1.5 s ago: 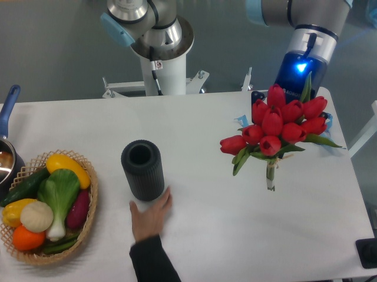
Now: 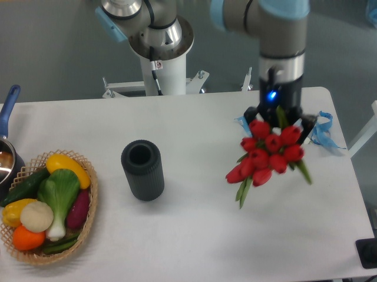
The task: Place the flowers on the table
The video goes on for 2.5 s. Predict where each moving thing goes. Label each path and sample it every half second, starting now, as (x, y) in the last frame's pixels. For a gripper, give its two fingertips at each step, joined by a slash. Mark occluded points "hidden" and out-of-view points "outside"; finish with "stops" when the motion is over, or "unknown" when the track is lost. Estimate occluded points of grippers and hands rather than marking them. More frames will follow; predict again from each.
red tulip bouquet: (270, 155) (251, 198) (246, 215) (252, 226) (255, 231) (255, 231)
gripper: (288, 156)/(270, 152) (262, 197)/(248, 191) (260, 213)/(248, 206) (262, 217)/(238, 201) (290, 199)/(259, 182) (326, 152)/(290, 135)

